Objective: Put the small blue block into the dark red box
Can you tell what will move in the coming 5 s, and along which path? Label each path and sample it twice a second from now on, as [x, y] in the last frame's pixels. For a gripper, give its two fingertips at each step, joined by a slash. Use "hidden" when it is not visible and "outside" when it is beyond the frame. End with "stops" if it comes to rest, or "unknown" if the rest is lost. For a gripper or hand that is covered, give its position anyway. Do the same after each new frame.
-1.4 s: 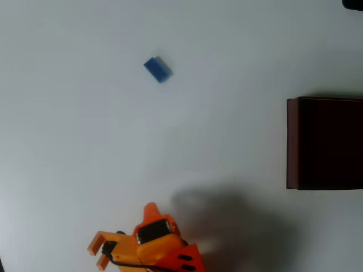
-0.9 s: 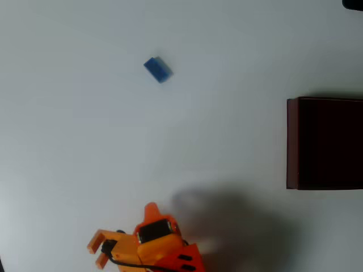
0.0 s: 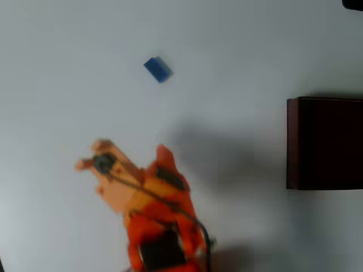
gripper: [146, 171]/[159, 152] [138, 115]/[156, 94] [152, 88]/[170, 68] [155, 87]/[174, 69] [155, 83]/[174, 65] [140, 86]/[144, 81] [226, 106]/[231, 101] [317, 171]/[323, 168] [300, 166]/[320, 154] [229, 191]/[230, 191] [157, 212]/[157, 212]

